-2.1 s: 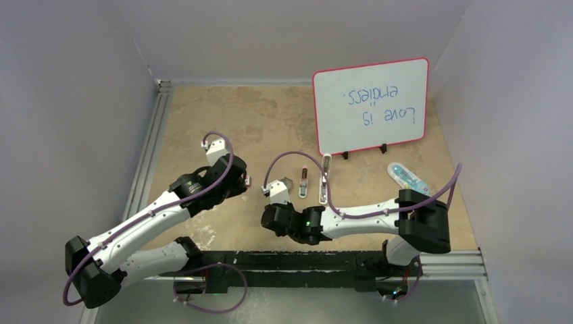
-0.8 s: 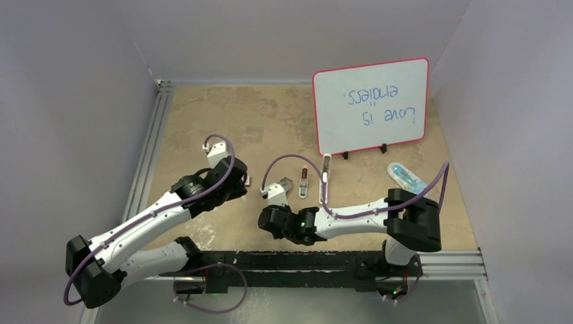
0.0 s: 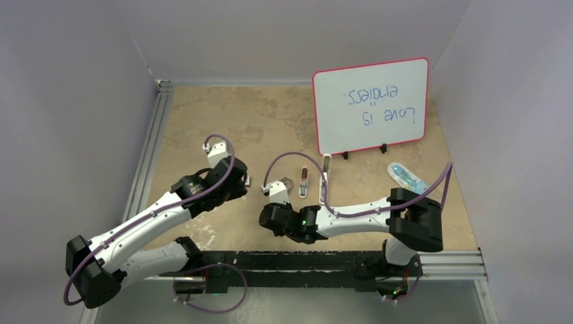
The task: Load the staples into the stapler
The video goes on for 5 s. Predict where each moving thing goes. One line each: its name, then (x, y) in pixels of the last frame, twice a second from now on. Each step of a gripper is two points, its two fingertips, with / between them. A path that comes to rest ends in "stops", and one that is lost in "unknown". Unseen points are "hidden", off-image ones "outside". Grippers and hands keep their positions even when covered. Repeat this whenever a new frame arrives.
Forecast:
robot's left gripper: (238, 187)/(243, 185) (238, 193)/(245, 190) (238, 211)/(248, 206) (247, 218)/(256, 213) (258, 225)/(266, 220) (272, 222)/(275, 220) (274, 224)/(276, 223) (276, 224)/(278, 222) stops
robot's right gripper: (273, 222)/(278, 220) (273, 216)/(282, 213) (270, 198)/(289, 194) (270, 203)/(283, 199) (273, 205)/(279, 203) (274, 201)/(279, 200) (274, 200)/(279, 199) (275, 201)/(281, 200) (276, 206)/(282, 204) (278, 213)/(283, 212) (281, 226)/(287, 224)

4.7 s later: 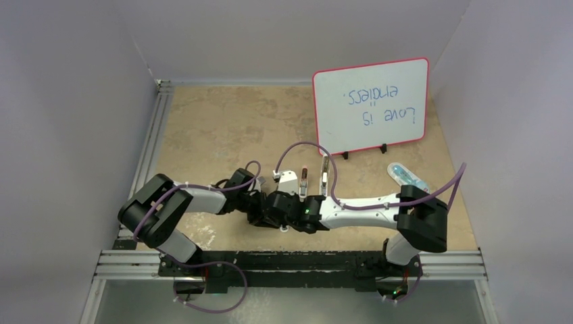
robot's left gripper: (278, 225)/(279, 224) (278, 226)/(280, 225) (278, 226)/(280, 224) (274, 220)/(278, 218) (263, 208)/(270, 205) (281, 189)/(288, 186) (289, 188)/(295, 186) (295, 194)/(297, 194) (298, 193)/(300, 193) stops
robot's right gripper: (278, 215)/(284, 214) (281, 226)/(287, 224) (281, 226)/(287, 225) (279, 228)/(293, 224) (300, 168)/(316, 170) (299, 162)/(312, 163) (301, 164)/(311, 164) (304, 166)/(309, 166) (304, 166)/(309, 166) (302, 172)/(306, 172) (302, 184)/(307, 184)

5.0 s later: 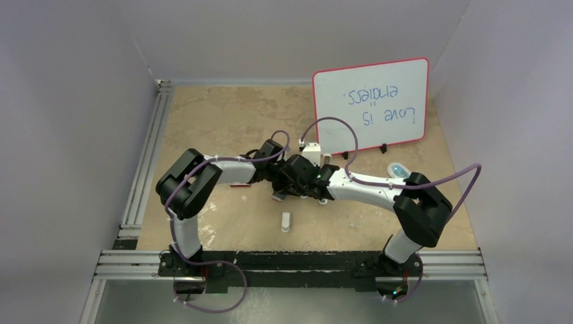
robot's left gripper: (300, 194)/(301, 193) (300, 193)/(302, 193) (295, 191)/(297, 190) (293, 186)/(295, 185) (291, 183)/(294, 183) (290, 184)/(293, 183) (289, 183)/(292, 183) (288, 184)/(291, 184) (287, 183)/(291, 182) (292, 175)/(302, 173) (299, 178)/(308, 176)
robot's right gripper: (302, 184)/(307, 184) (299, 187)/(310, 187) (301, 185)/(306, 185) (300, 185)/(303, 185) (300, 176)/(310, 176) (301, 186)/(311, 185) (304, 191)/(308, 191) (303, 191)/(309, 191) (300, 177)/(314, 177) (324, 150)/(343, 153) (324, 154)/(331, 155)

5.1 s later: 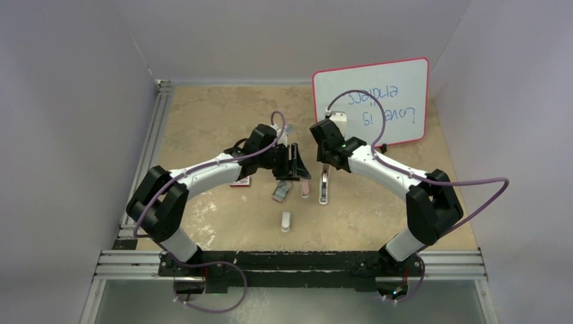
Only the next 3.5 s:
robot's left gripper: (301, 178)/(310, 176) (316, 175)/(320, 174) (324, 185)/(327, 184) (326, 187)/(328, 187) (326, 187)/(327, 187) (326, 186)/(328, 185) (321, 183)/(325, 183) (316, 181)/(320, 181)
robot's right gripper: (324, 154)/(331, 154) (331, 147)/(338, 148) (332, 147)/(339, 148) (333, 154)/(340, 156) (329, 180)/(336, 181) (324, 188)/(335, 190) (325, 187)/(335, 190) (328, 188)/(332, 189)

